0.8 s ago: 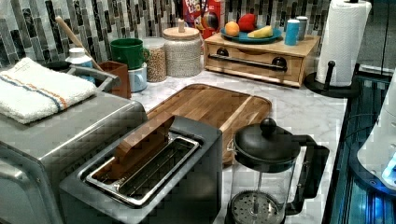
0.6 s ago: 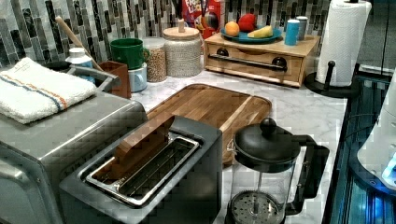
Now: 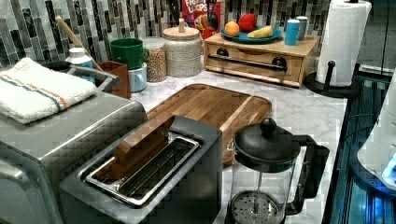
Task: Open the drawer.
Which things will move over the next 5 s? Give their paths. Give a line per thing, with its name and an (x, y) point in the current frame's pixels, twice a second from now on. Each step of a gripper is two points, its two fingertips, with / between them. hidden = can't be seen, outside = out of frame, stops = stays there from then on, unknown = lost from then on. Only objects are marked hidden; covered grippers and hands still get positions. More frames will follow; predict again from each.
black robot gripper: (176, 19)/(209, 13) (190, 31)/(215, 20) (200, 34)/(220, 22) (211, 36)/(225, 25) (215, 40)/(228, 28) (218, 44)/(229, 32) (222, 62)/(231, 51) (226, 68)/(236, 56) (230, 73)/(241, 61) stops

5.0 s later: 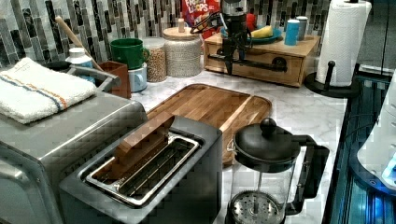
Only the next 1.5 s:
wooden drawer with black handle: (252, 62) (247, 67) (242, 72) (238, 75)
black robot gripper: (230, 75)/(241, 62) (220, 82)/(232, 69) (210, 89)/(223, 76) (202, 95)/(215, 82)

